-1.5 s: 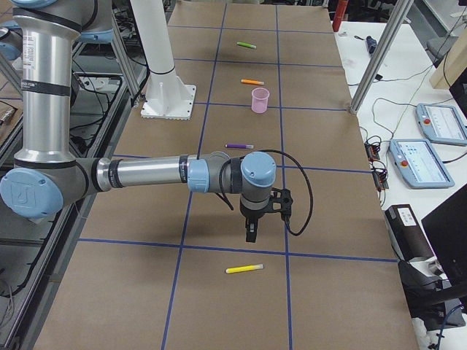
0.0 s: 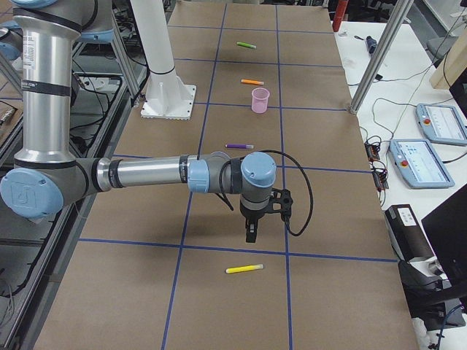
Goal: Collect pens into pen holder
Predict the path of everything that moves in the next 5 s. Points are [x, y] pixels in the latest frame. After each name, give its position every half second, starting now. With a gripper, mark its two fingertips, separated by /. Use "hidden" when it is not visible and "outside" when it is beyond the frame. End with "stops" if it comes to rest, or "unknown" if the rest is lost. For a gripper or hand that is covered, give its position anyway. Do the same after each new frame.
robot's left gripper: outside [268, 7]/[265, 13] [259, 20]/[256, 27] [254, 30]/[251, 38] [254, 38]/[251, 45] [253, 43]/[250, 50] [252, 45]/[249, 51] stops

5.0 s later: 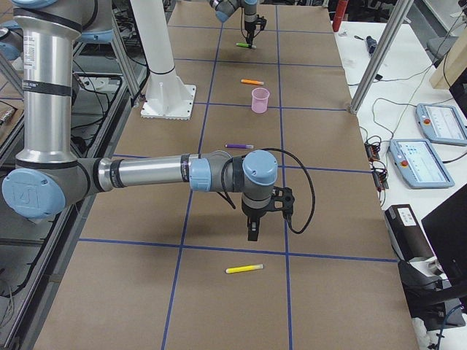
green pen: [246, 46] [252, 42] [257, 38] [265, 37] [275, 38] [284, 40] [288, 40] stops
robot's left gripper: [251, 48]/[250, 50] [251, 46]/[251, 48] [259, 40]/[258, 41] [274, 36]/[273, 37] [289, 34]/[289, 34] [294, 37]/[294, 38] [294, 40]/[293, 41] stops
robot's right gripper: [253, 211]/[252, 236] [254, 209]/[253, 234] [260, 201]/[261, 226] [257, 212]/[258, 237] [257, 234]/[258, 260] [257, 248]/[260, 272] [255, 249]/[258, 273] [254, 254]/[259, 278] [255, 255]/[258, 276] [254, 259]/[257, 274] [254, 262]/[255, 272]

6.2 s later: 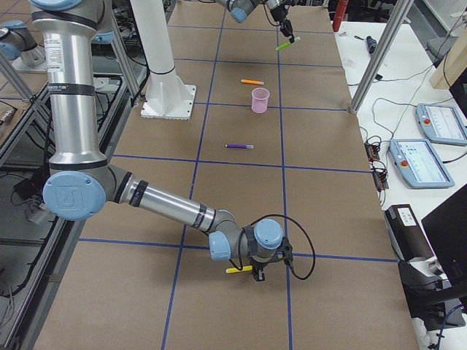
green pen: [287, 44] [288, 44] [289, 44] [284, 51] [275, 64] [271, 74] [268, 83] [266, 91] hidden hidden hidden
yellow pen: [244, 268] [247, 265] [250, 262] [260, 243] [276, 212] [285, 194] [290, 184] [295, 173] [301, 157] [307, 140] [307, 116]
robot's left gripper: [293, 43]/[293, 44] [293, 43]/[293, 44] [294, 43]/[293, 44] [291, 48]/[290, 49] [280, 62]/[279, 62] [274, 72]/[273, 73] [271, 84]/[270, 84] [271, 89]/[270, 89] [271, 84]/[264, 86] [275, 74]/[268, 76] [285, 60]/[281, 64]
robot's right gripper: [253, 264]/[254, 273] [253, 265]/[254, 272] [254, 264]/[255, 268] [270, 243]/[271, 247] [287, 205]/[288, 210] [295, 187]/[296, 191] [300, 175]/[301, 179] [302, 169]/[304, 173] [306, 161]/[307, 165] [313, 141]/[316, 145] [316, 107]/[318, 111]

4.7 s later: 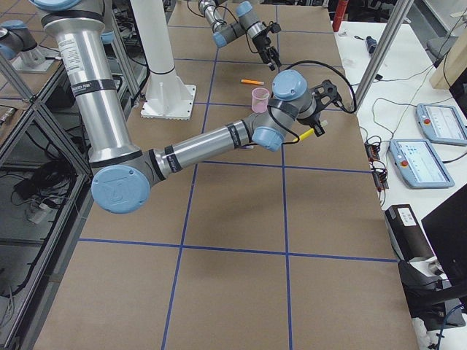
yellow pen: [310, 132] [305, 103] [285, 90] [276, 83] [270, 76] [268, 74] stops
robot's left gripper: [280, 68]/[274, 71] [287, 55]/[284, 59] [283, 54]/[280, 59] [274, 56]/[273, 64] [268, 63]/[267, 72] [262, 70]/[261, 78] [259, 76]/[257, 84] [258, 78]/[257, 85] [257, 80]/[255, 87] stops
robot's right gripper: [317, 125]/[319, 129] [311, 95]/[313, 98] [290, 83]/[292, 86] [277, 76]/[279, 79] [271, 68]/[273, 71] stops

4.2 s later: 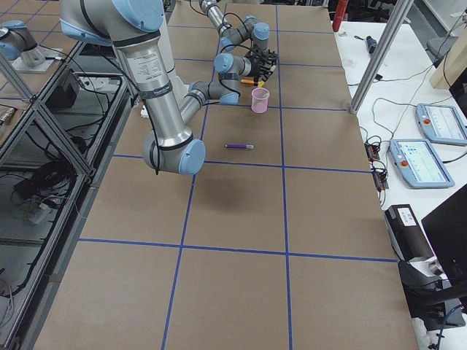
yellow pen: [266, 77] [266, 77] [266, 77] [267, 78] [267, 79] [265, 84] [261, 90] hidden hidden hidden hidden
orange pen: [252, 82] [252, 82] [251, 82] [255, 78] [262, 70] [265, 66] [266, 64] [272, 57] [280, 49] [287, 41] [287, 43]
robot's left gripper: [257, 80]/[255, 87] [256, 82]/[255, 87] [254, 83]/[253, 87] [252, 81]/[252, 83] [260, 72]/[259, 73] [264, 67]/[264, 69] [266, 66]/[266, 67] [271, 60]/[271, 62] [281, 48]/[281, 49] [289, 43]/[289, 44] [289, 45]/[288, 46]
robot's right gripper: [270, 71]/[272, 74] [270, 71]/[272, 73] [270, 71]/[272, 73] [270, 71]/[272, 73] [271, 71]/[273, 74] [269, 76]/[271, 78] [265, 79]/[269, 83] [262, 73]/[271, 86] [272, 90]/[277, 103] [272, 118]/[274, 132] [263, 131]/[264, 144]

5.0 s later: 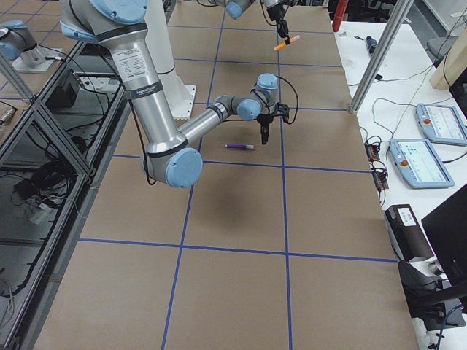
orange pen: [287, 43] [286, 45] [284, 47] [284, 48] [284, 48] [284, 48] [281, 54] [277, 62] [275, 71] hidden hidden
purple pen: [239, 146] [239, 146] [239, 146] [239, 145] [240, 145] [240, 144] [245, 138] [250, 132] [253, 128] stops
robot's left gripper: [289, 45]/[288, 46] [286, 48]/[286, 49] [286, 49]/[285, 51] [286, 50]/[285, 51] [286, 50]/[285, 51] [286, 50]/[285, 51] [284, 54]/[283, 54] [277, 67]/[276, 67] [278, 74]/[277, 75] [275, 78]/[274, 79] [270, 84]/[269, 85]
robot's right gripper: [263, 131]/[264, 144] [254, 135]/[254, 148] [249, 137]/[248, 150] [247, 142]/[246, 150] [245, 144]/[245, 150] [245, 145]/[245, 148] [248, 138]/[248, 141] [258, 130]/[258, 133] [260, 127]/[260, 130] stops

